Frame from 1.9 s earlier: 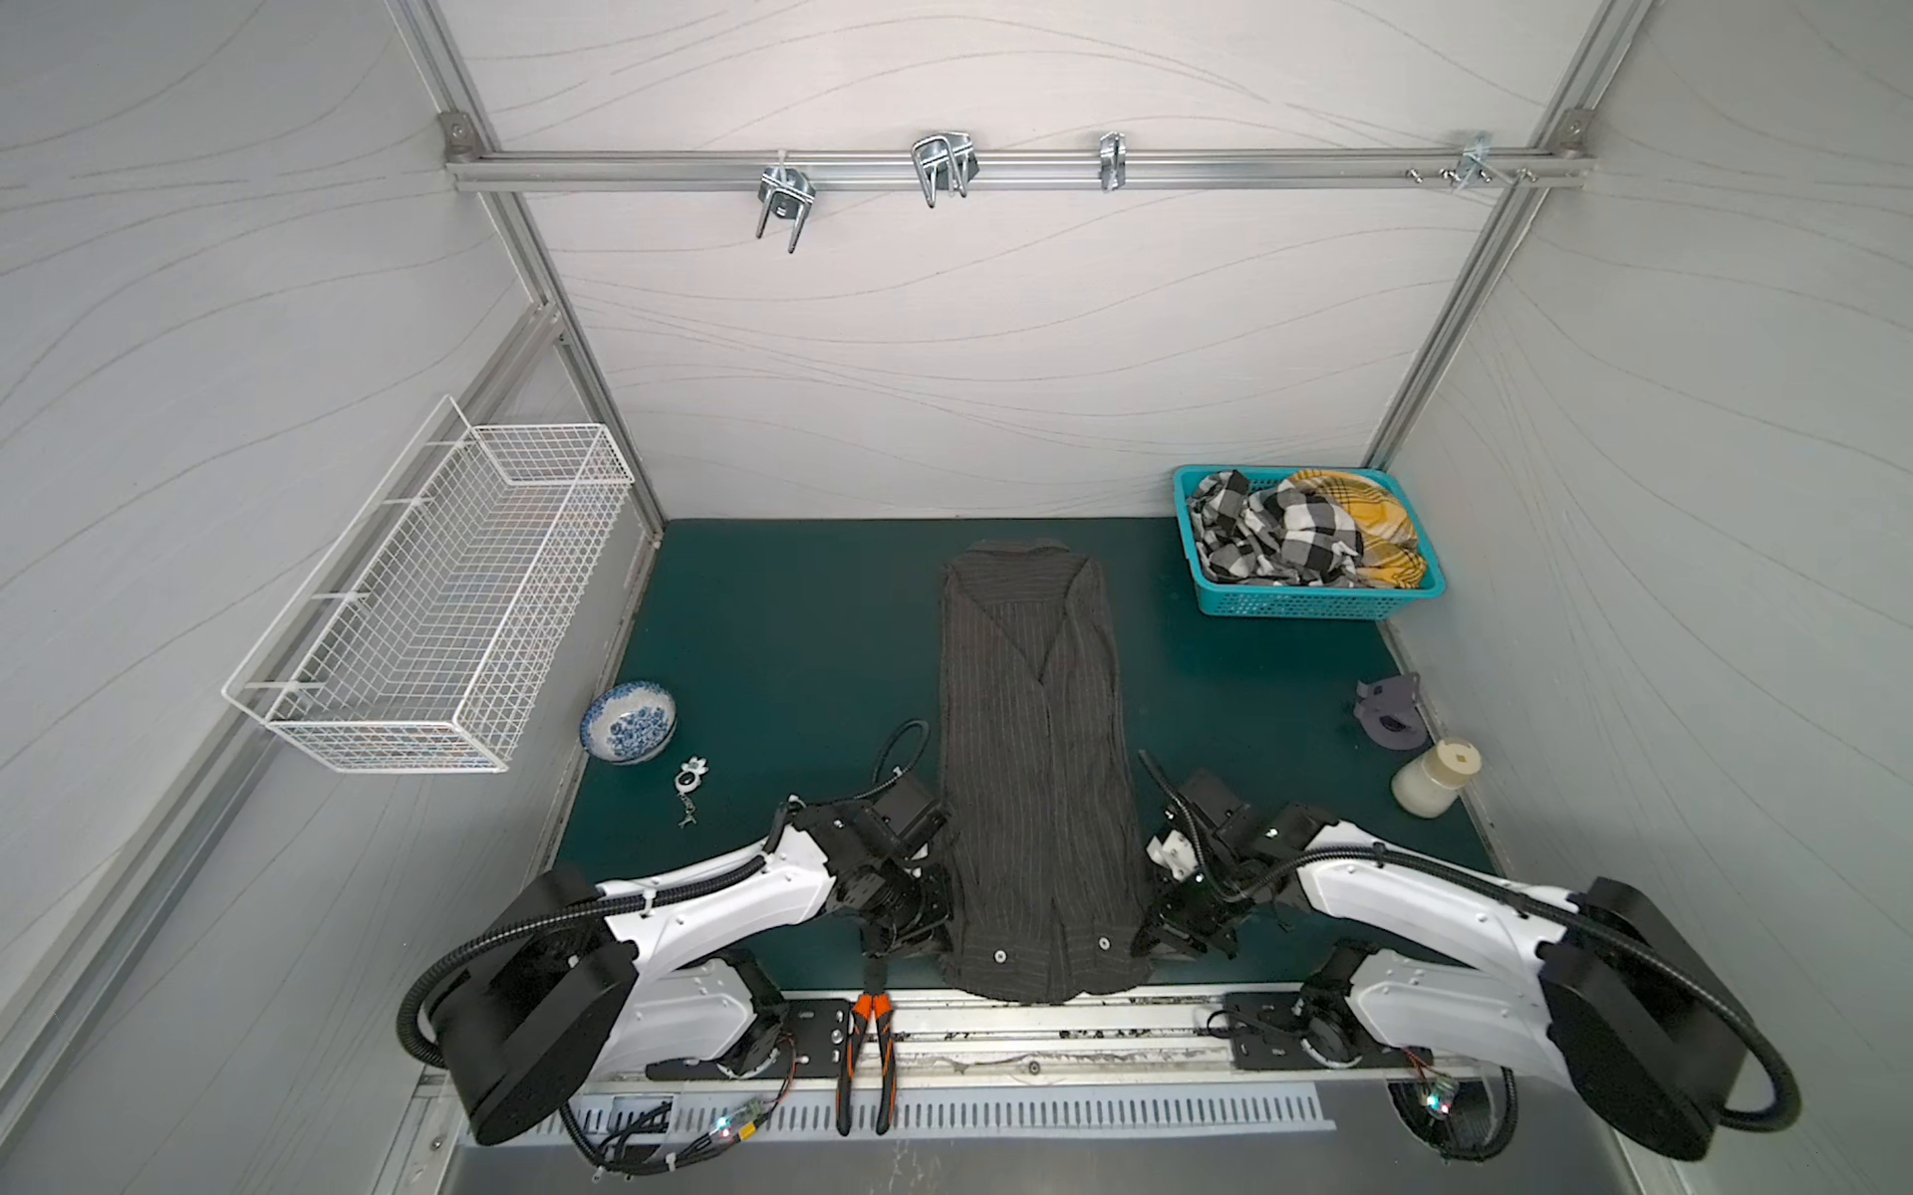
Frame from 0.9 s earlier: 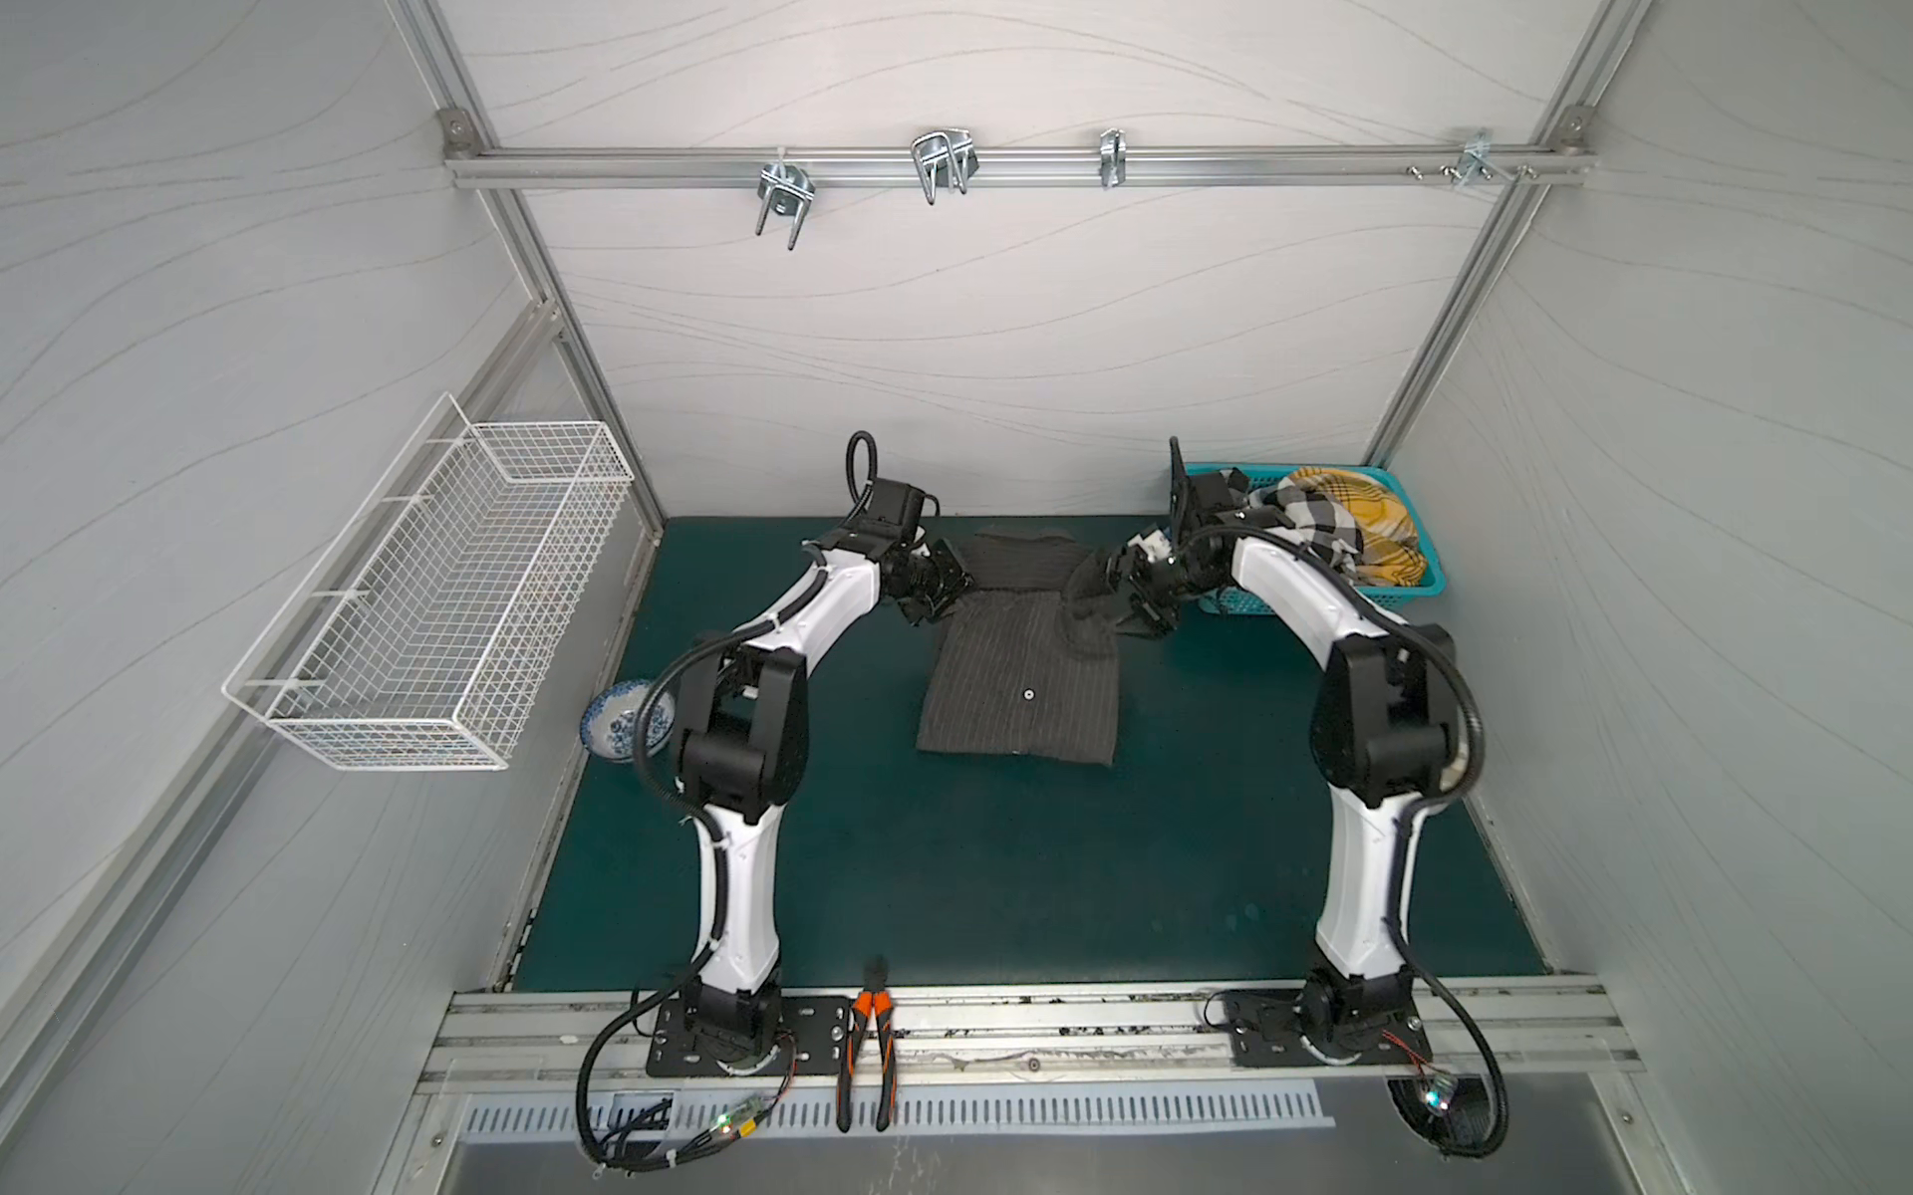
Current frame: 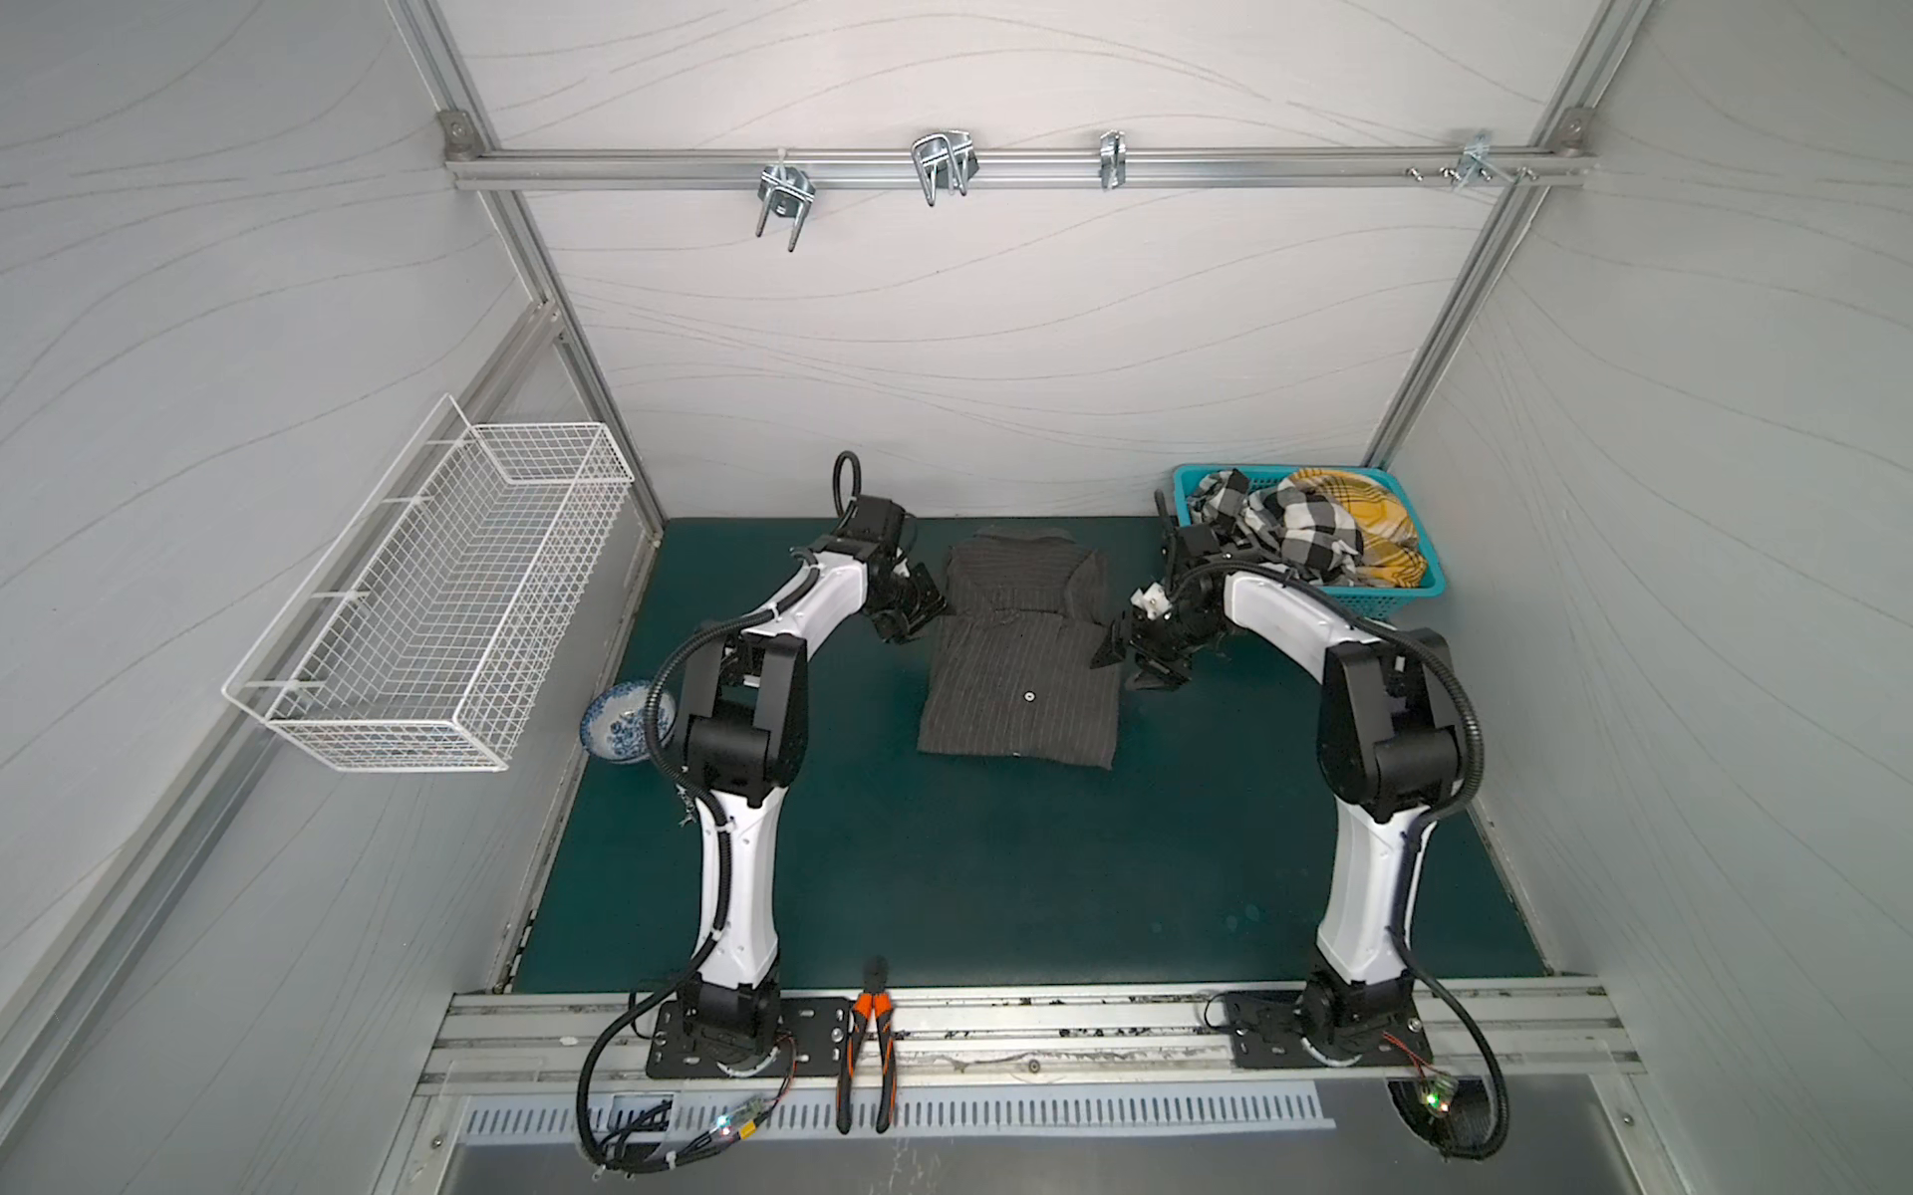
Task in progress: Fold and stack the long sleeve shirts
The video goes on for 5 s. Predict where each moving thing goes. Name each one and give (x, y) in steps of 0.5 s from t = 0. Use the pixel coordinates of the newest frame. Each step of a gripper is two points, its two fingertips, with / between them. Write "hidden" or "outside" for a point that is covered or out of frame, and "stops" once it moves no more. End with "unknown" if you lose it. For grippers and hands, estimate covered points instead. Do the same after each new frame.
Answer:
dark gray pinstriped shirt: (1022, 654) (1022, 654) (1022, 653) (1014, 655) (1000, 660) (995, 660) (998, 660) (988, 674) (987, 711) (987, 728) (983, 726)
robot's left gripper: (932, 631)/(955, 613) (952, 627)/(972, 613) (971, 626)/(971, 626) (943, 637)/(944, 637) (925, 639)/(925, 639) (910, 647)/(915, 642) (905, 642)/(919, 631) (945, 718)/(945, 718) (918, 783)/(925, 777) (991, 727)/(991, 727) (966, 738)/(970, 735)
robot's right gripper: (1094, 667)/(1126, 685) (1095, 656)/(1123, 673) (1103, 665)/(1117, 673) (1097, 657)/(1097, 657) (1079, 633)/(1079, 633) (1053, 643)/(1079, 653) (1073, 665)/(1098, 669) (1063, 735)/(1076, 736) (1060, 826)/(1086, 826) (1044, 768)/(1055, 770) (1027, 751)/(1062, 757)

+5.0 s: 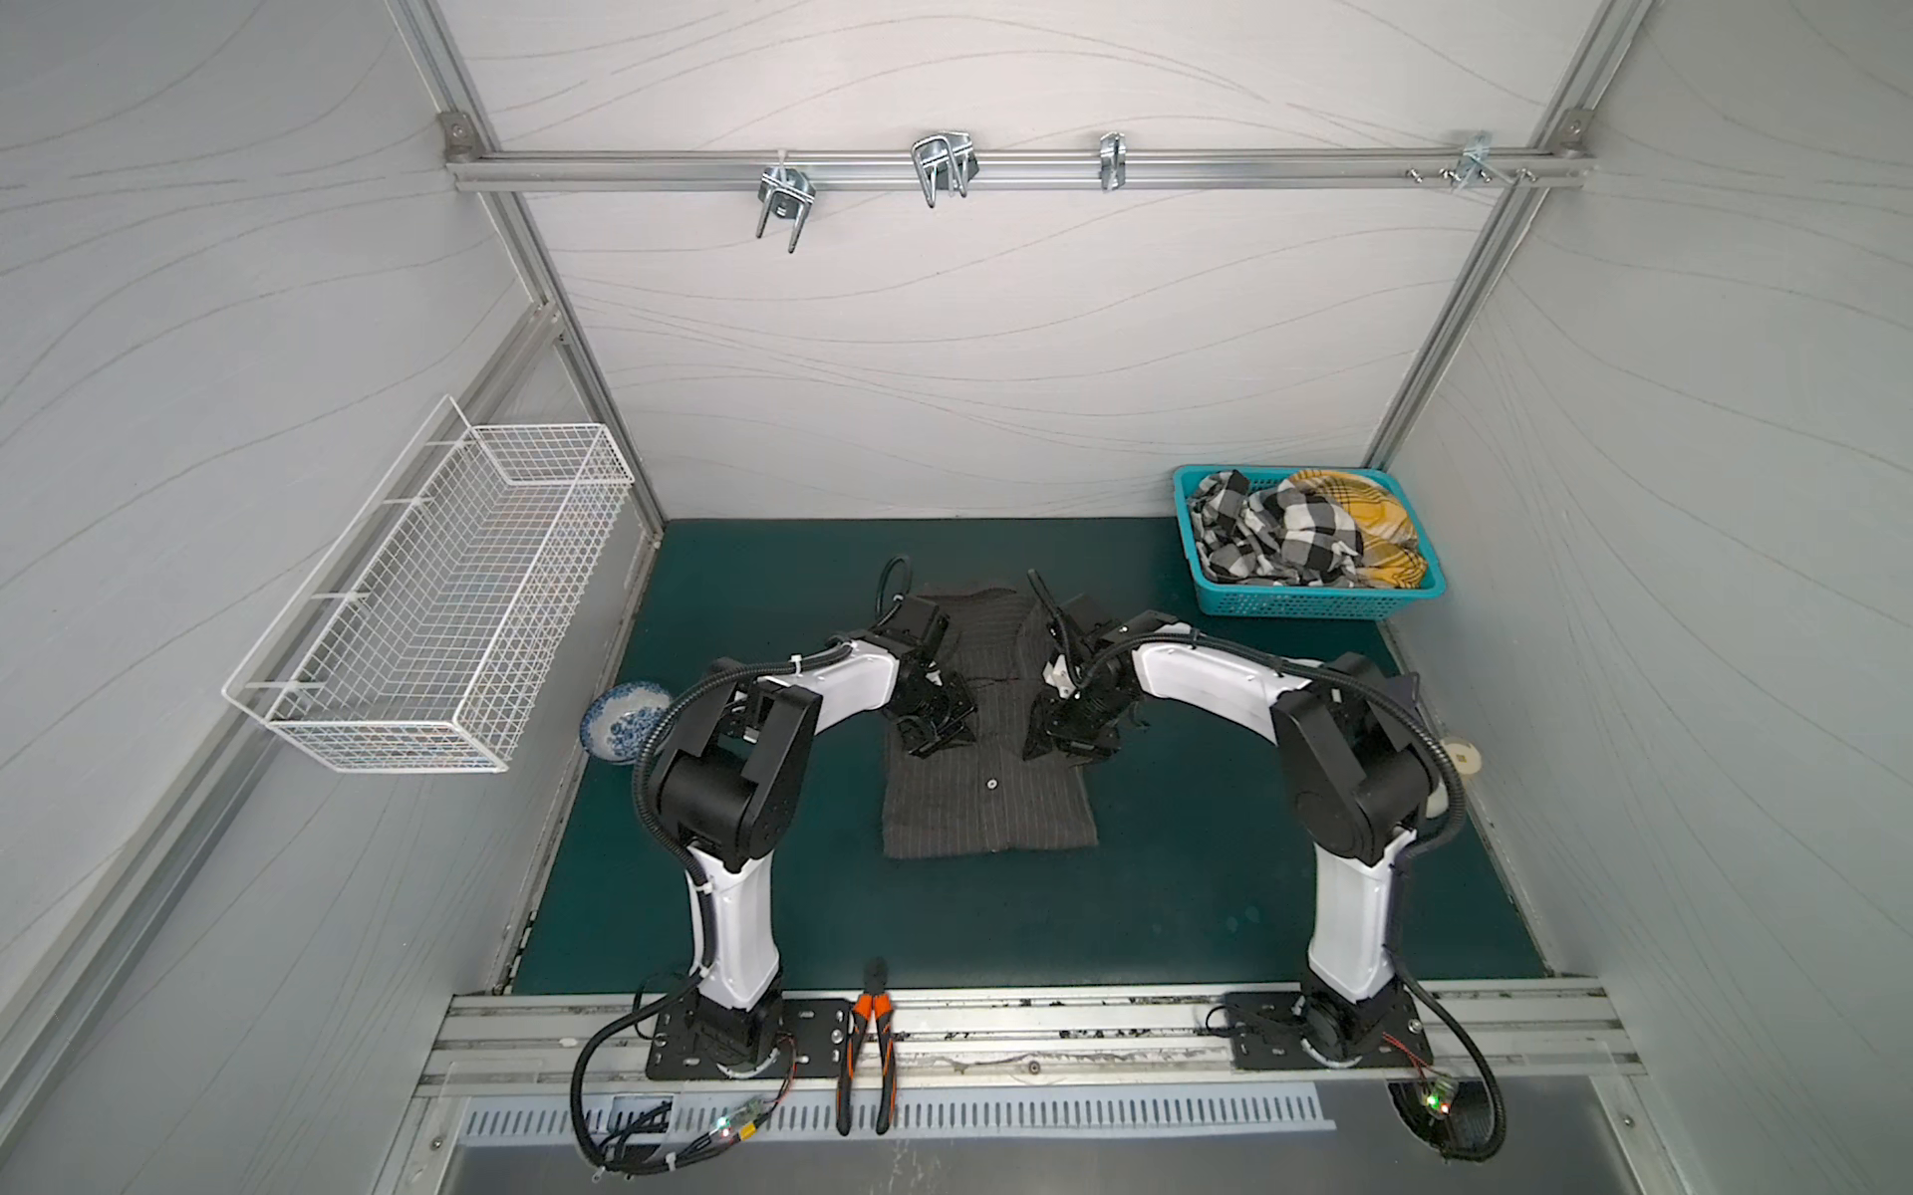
dark gray pinstriped shirt: (983, 726) (983, 726) (983, 726) (983, 726) (983, 726) (982, 727) (984, 731) (999, 762) (1011, 790) stops
robot's left gripper: (970, 737)/(971, 736) (860, 802)/(889, 779) (867, 862)/(900, 822) (862, 873)/(893, 836) (877, 873)/(902, 844) (888, 872)/(900, 857) (902, 859)/(902, 859) (913, 896)/(913, 895) (908, 927)/(908, 927) stops
robot's right gripper: (1027, 754)/(1059, 759) (1082, 780)/(1137, 780) (1091, 843)/(1136, 851) (1083, 829)/(1127, 839) (1075, 829)/(1110, 841) (1073, 827)/(1088, 834) (1081, 830)/(1081, 831) (1114, 868)/(1114, 868) (1126, 897)/(1126, 897) stops

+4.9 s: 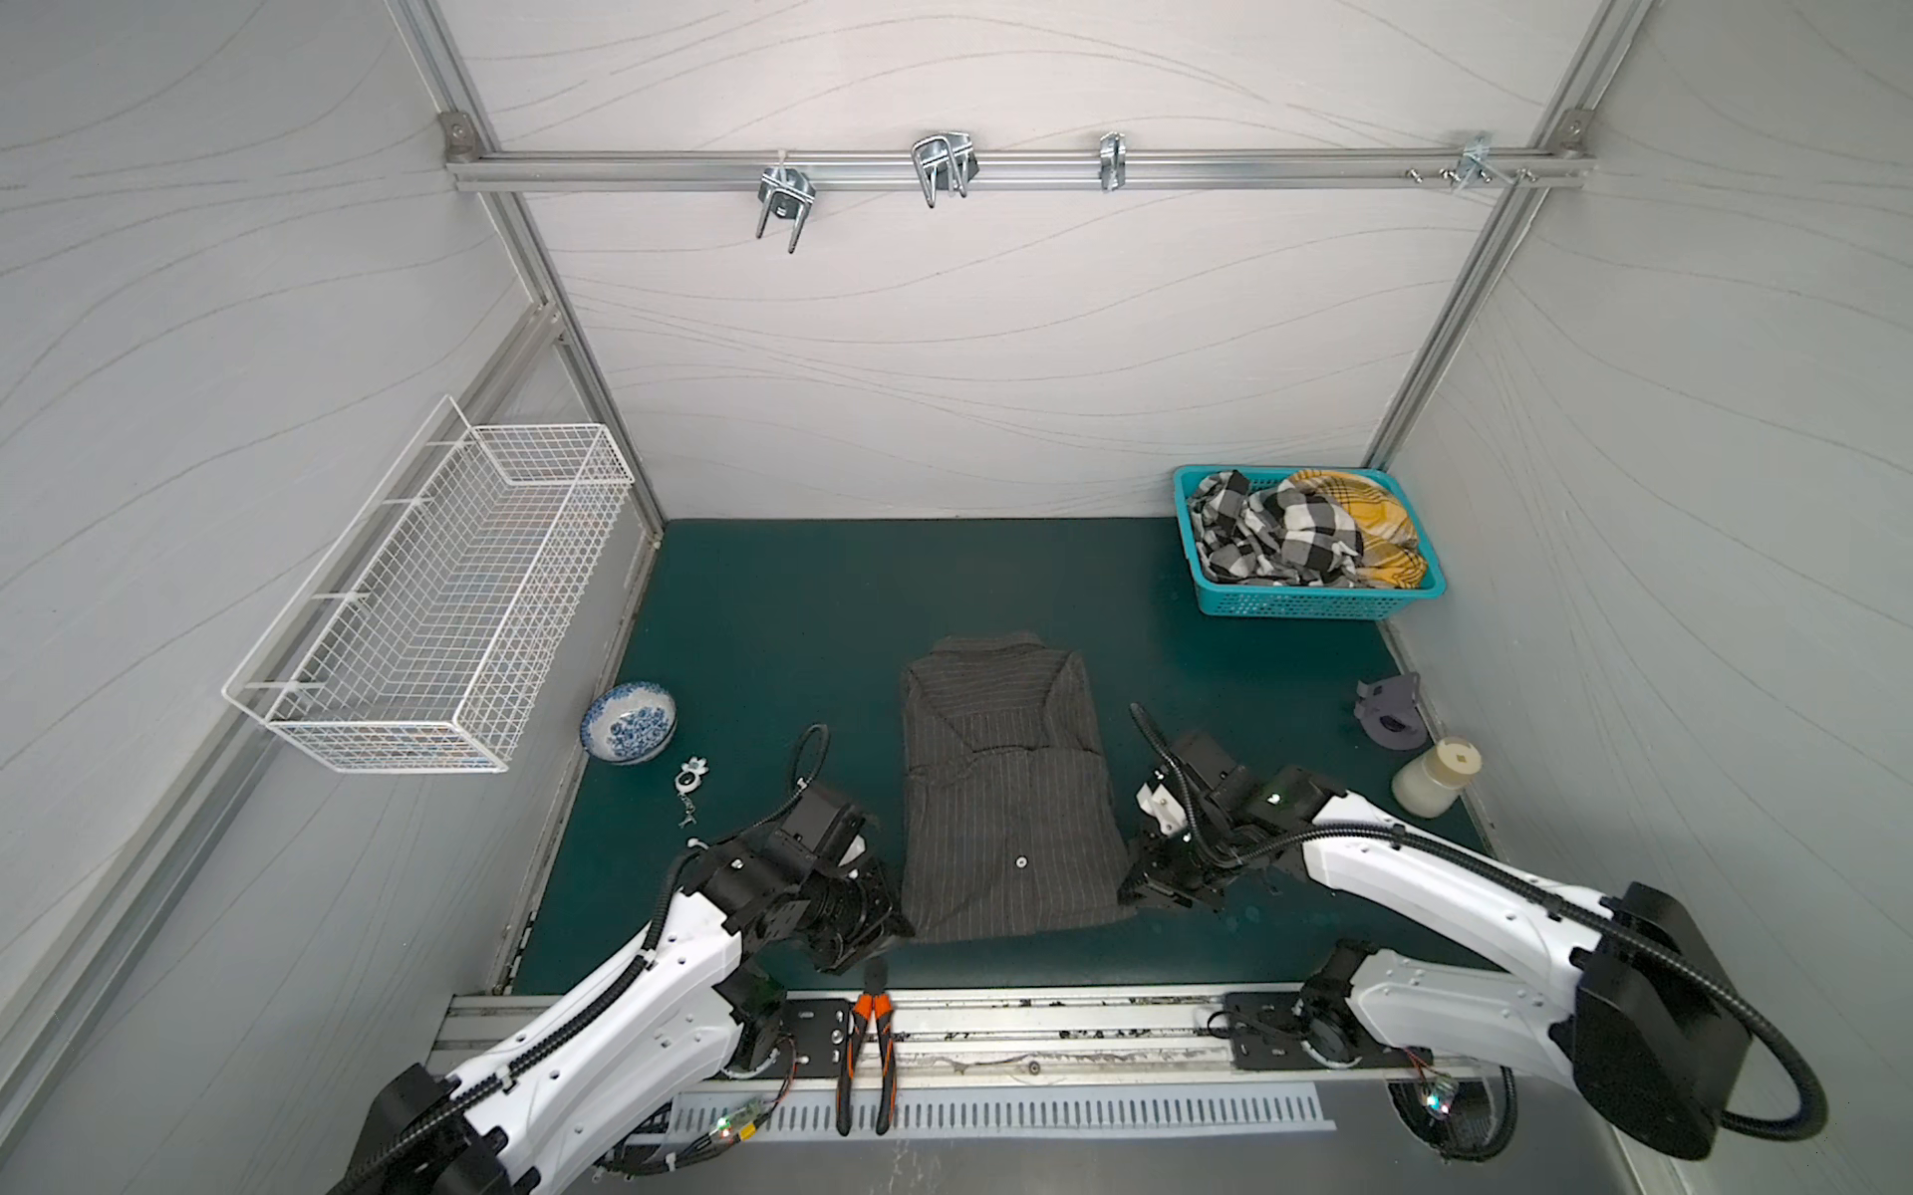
dark gray pinstriped shirt: (1010, 795) (1013, 795) (1016, 813) (1010, 819) (1004, 823) (992, 786) (986, 695) (985, 690) (995, 690) (1005, 758) (1010, 795)
robot's left gripper: (909, 931)/(909, 931) (909, 933)/(910, 933) (901, 944)/(901, 944) (893, 949)/(893, 949) (882, 964)/(882, 964) (882, 857)/(882, 857) (874, 612)/(886, 599) (845, 655)/(861, 634) (901, 642)/(914, 629) (880, 716)/(903, 697) (893, 776)/(919, 749)
robot's right gripper: (1124, 893)/(1124, 893) (1129, 892)/(1129, 892) (1135, 911)/(1136, 911) (1132, 914)/(1132, 914) (1124, 940)/(1124, 940) (1118, 843)/(1118, 843) (1049, 541)/(1087, 575) (1041, 632)/(1082, 653) (1040, 681)/(1072, 699) (1072, 737)/(1117, 757) (1069, 729)/(1100, 741)

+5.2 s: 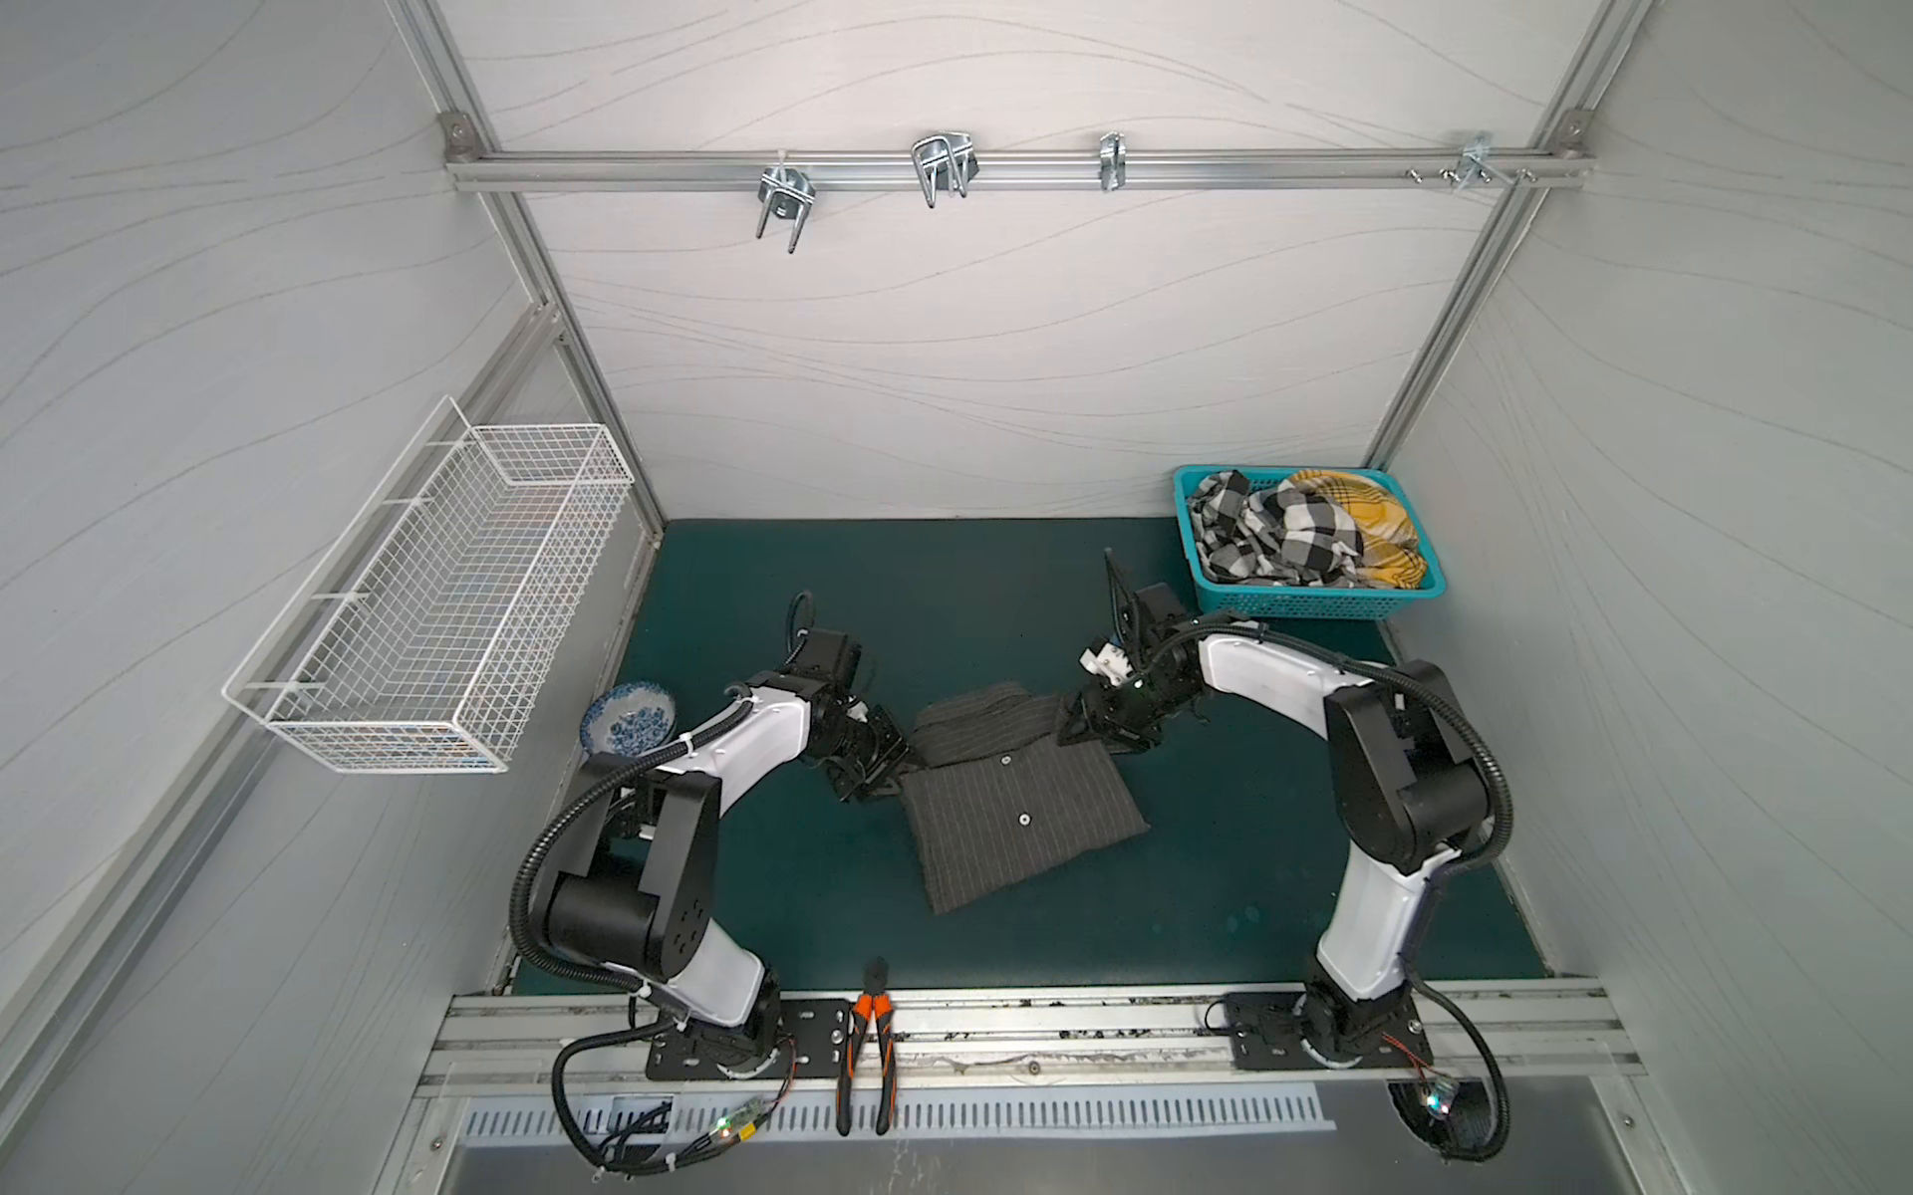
dark gray pinstriped shirt: (1010, 795) (1013, 795) (1014, 797) (1016, 804) (1004, 749) (994, 711) (992, 708) (1008, 742) (1010, 762) stops
robot's left gripper: (902, 787)/(924, 763) (912, 780)/(920, 771) (914, 782)/(921, 774) (917, 773)/(917, 773) (895, 702)/(895, 702) (883, 649)/(909, 623) (913, 701)/(941, 684) (941, 769)/(966, 758) (882, 677)/(918, 657) (889, 725)/(920, 703) (899, 725)/(923, 707)
robot's right gripper: (1063, 740)/(1086, 748) (1071, 740)/(1092, 748) (1071, 727)/(1085, 733) (1090, 745)/(1090, 745) (1082, 669)/(1083, 669) (1056, 624)/(1089, 638) (1054, 671)/(1080, 675) (1087, 787)/(1107, 787) (1065, 673)/(1102, 682) (1069, 718)/(1119, 735) (1057, 737)/(1096, 756)

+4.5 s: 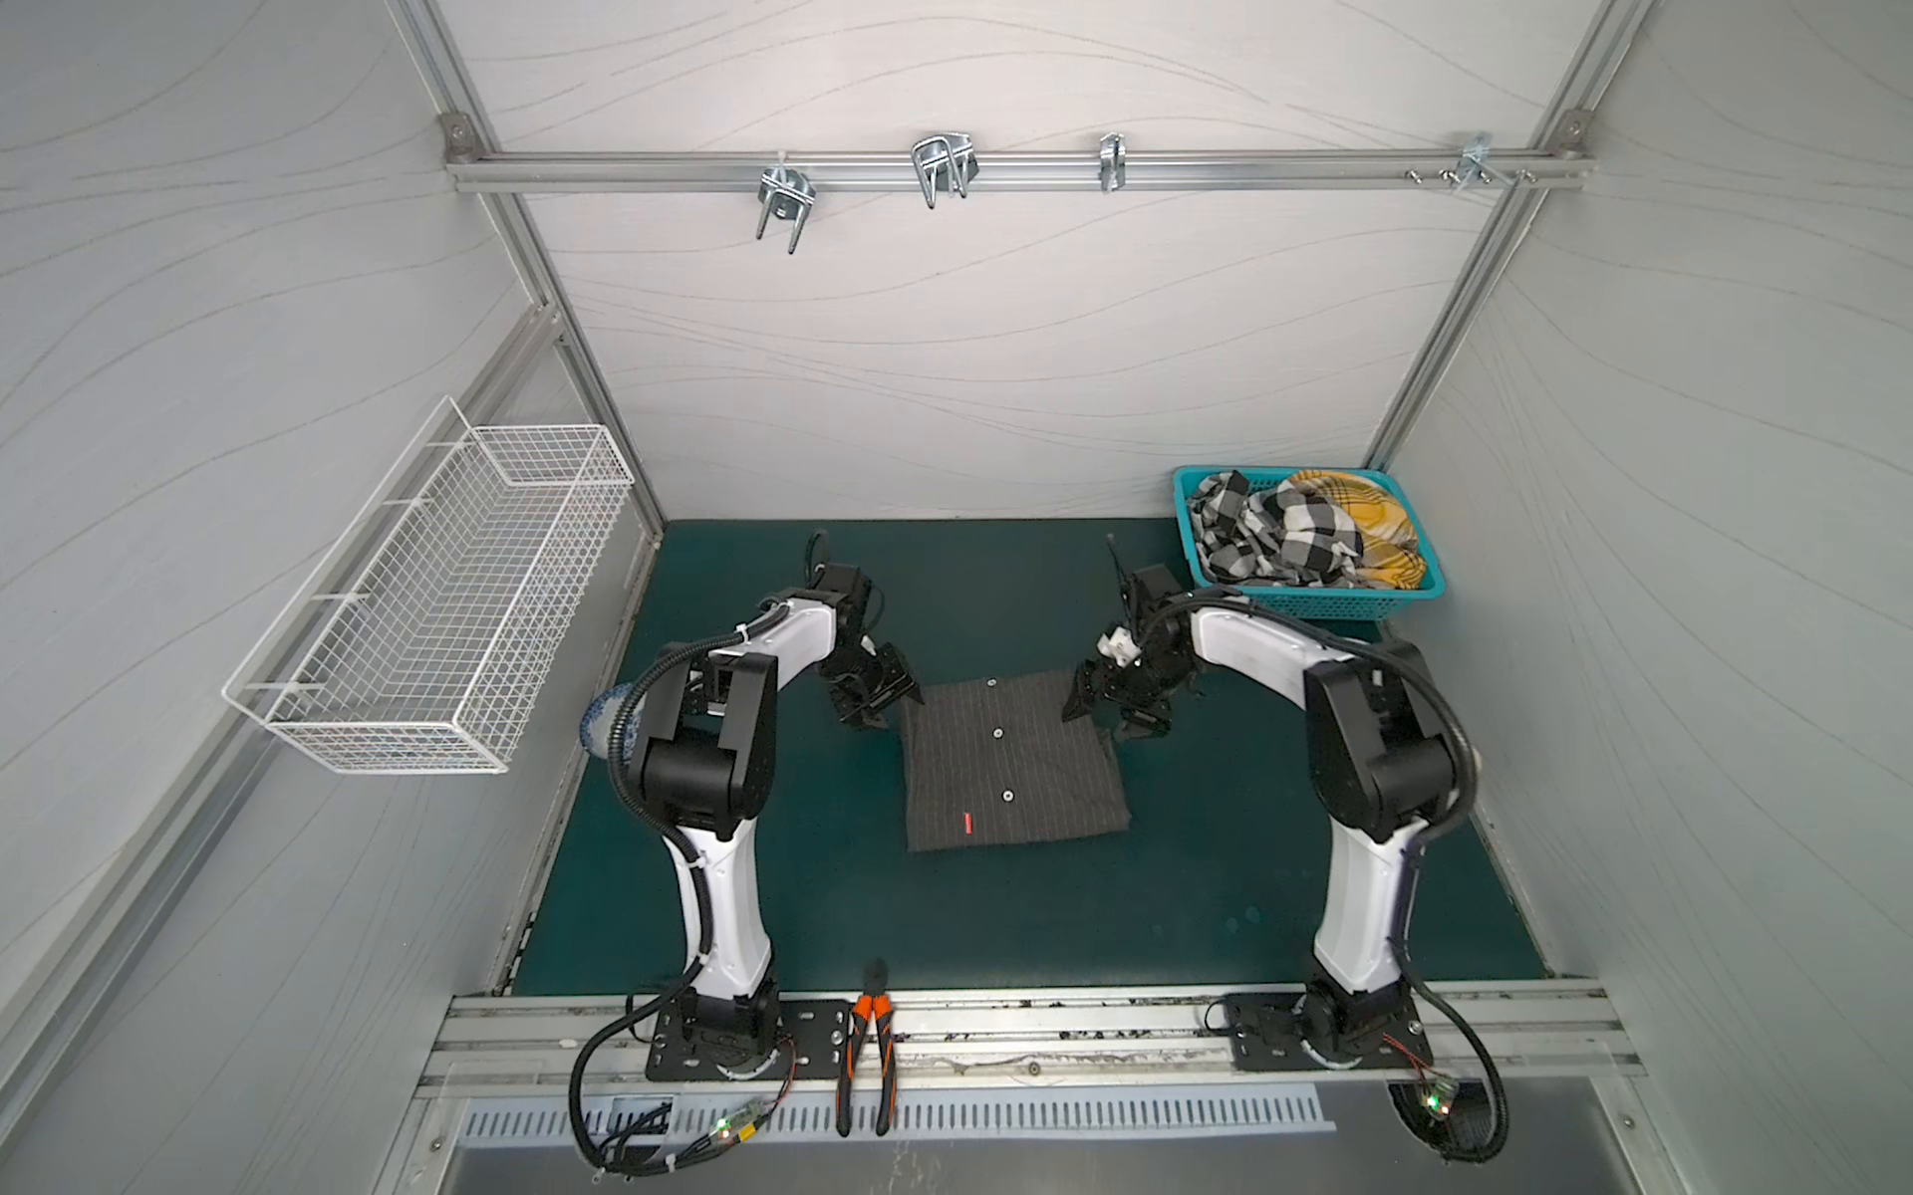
dark gray pinstriped shirt: (1010, 762) (1008, 762) (1001, 766) (998, 768) (1013, 780) (1036, 793) (1051, 798) stops
robot's left gripper: (889, 724)/(920, 701) (897, 725)/(922, 707) (921, 728)/(944, 713) (872, 701)/(898, 680) (923, 731)/(936, 721) (926, 737)/(948, 723) (938, 757)/(957, 745) (952, 779)/(971, 766) (879, 769)/(905, 755) (868, 815)/(898, 787) (889, 832)/(921, 795)
robot's right gripper: (1067, 716)/(1115, 732) (1060, 736)/(1100, 755) (1045, 749)/(1076, 769) (1073, 696)/(1094, 709) (1077, 752)/(1078, 752) (1103, 760)/(1131, 766) (1095, 738)/(1137, 742) (1120, 808)/(1145, 812) (1126, 779)/(1162, 785) (1133, 813)/(1154, 817) (1123, 813)/(1137, 817)

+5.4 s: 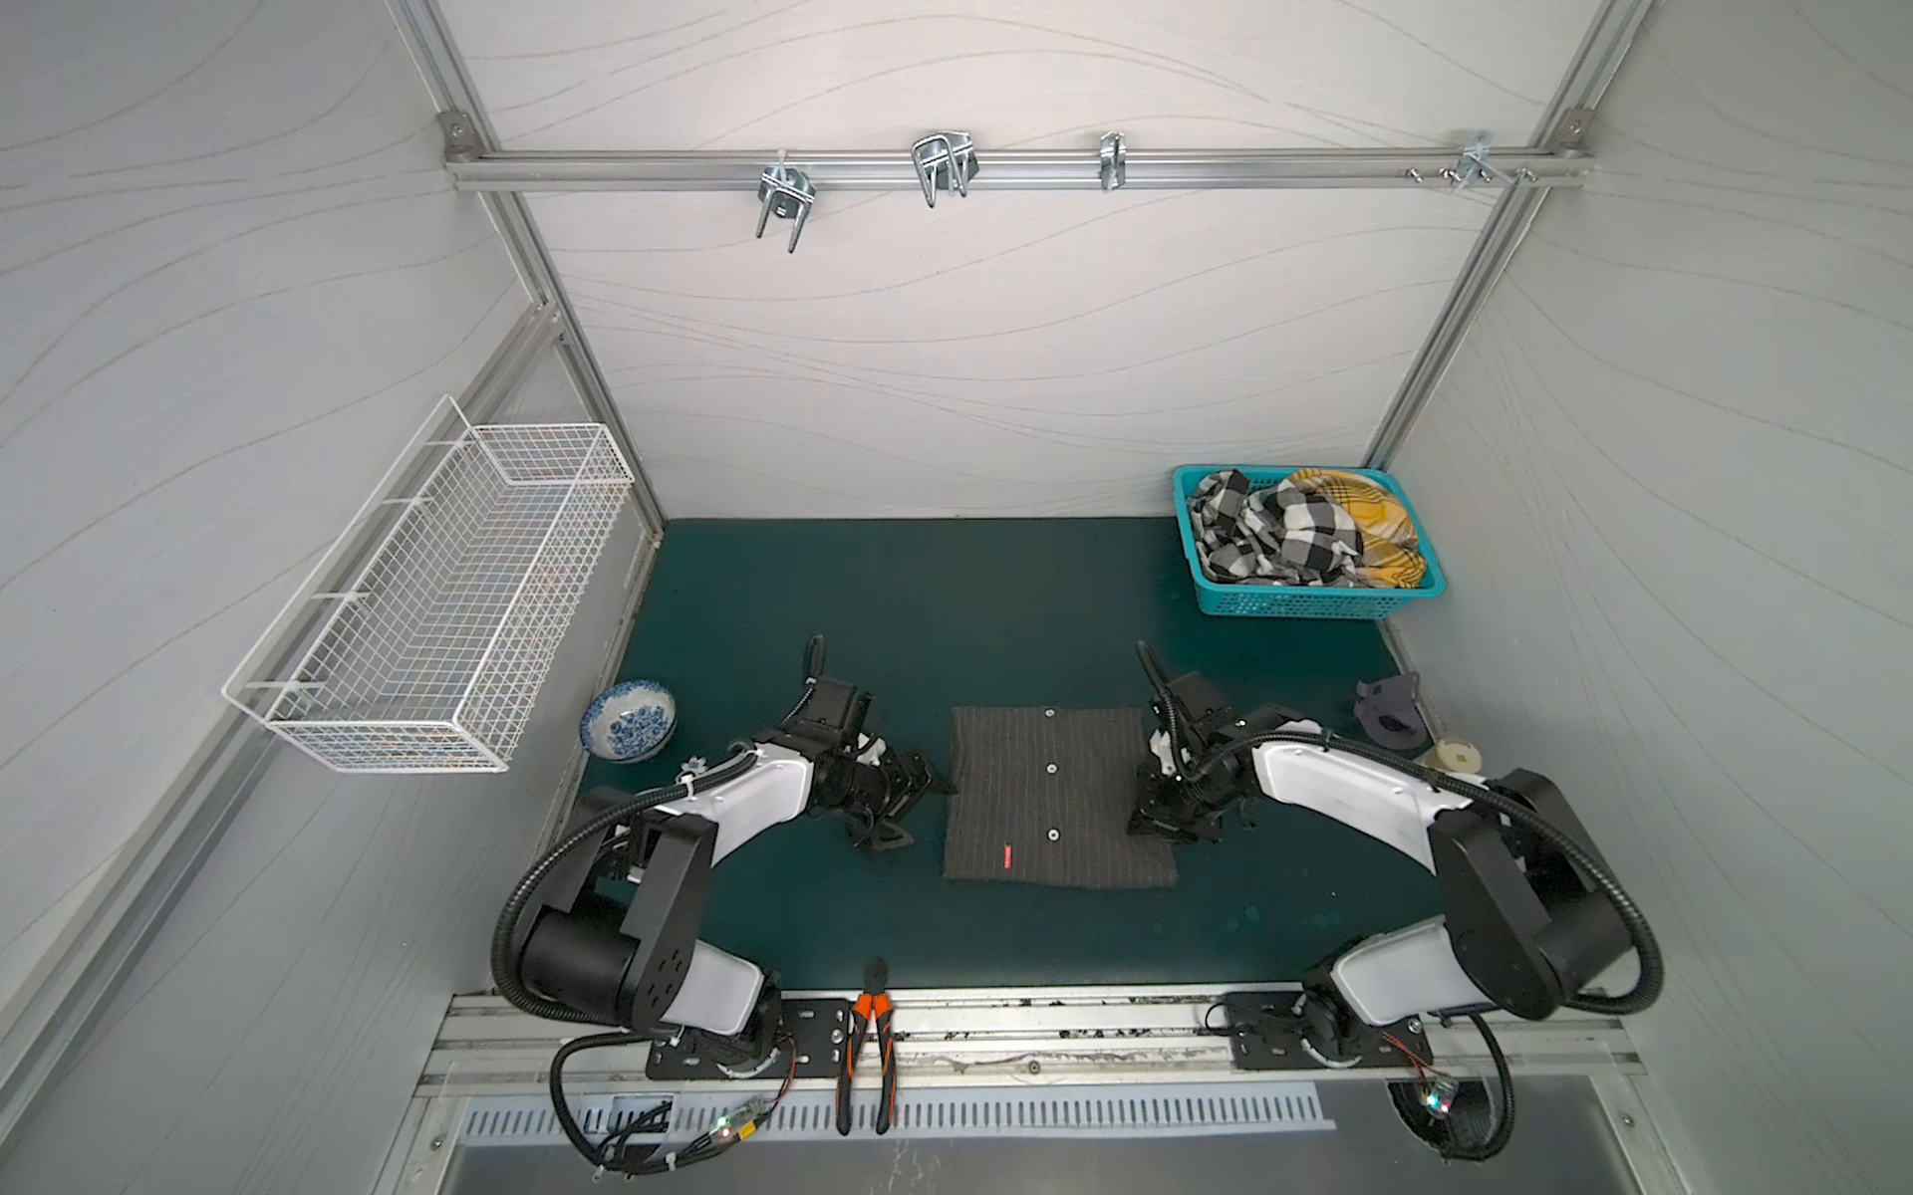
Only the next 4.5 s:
dark gray pinstriped shirt: (1058, 798) (1058, 798) (1059, 794) (1061, 790) (1054, 786) (1040, 788) (1020, 789) (982, 755) (940, 712) (895, 701)
robot's left gripper: (914, 837)/(954, 792) (956, 818)/(988, 777) (992, 795)/(1012, 768) (1002, 785)/(1012, 771) (1000, 778)/(1001, 776) (981, 785)/(983, 784) (962, 788)/(964, 787) (917, 771)/(919, 770) (784, 633)/(787, 633) (920, 694)/(922, 696)
robot's right gripper: (1132, 827)/(1146, 832) (1133, 828)/(1144, 833) (1130, 828)/(1141, 833) (1129, 827)/(1141, 833) (1127, 803)/(1154, 813) (1138, 794)/(1166, 803) (1138, 805)/(1166, 815) (1132, 811)/(1159, 821) (1134, 803)/(1158, 814) (1176, 828)/(1199, 845)

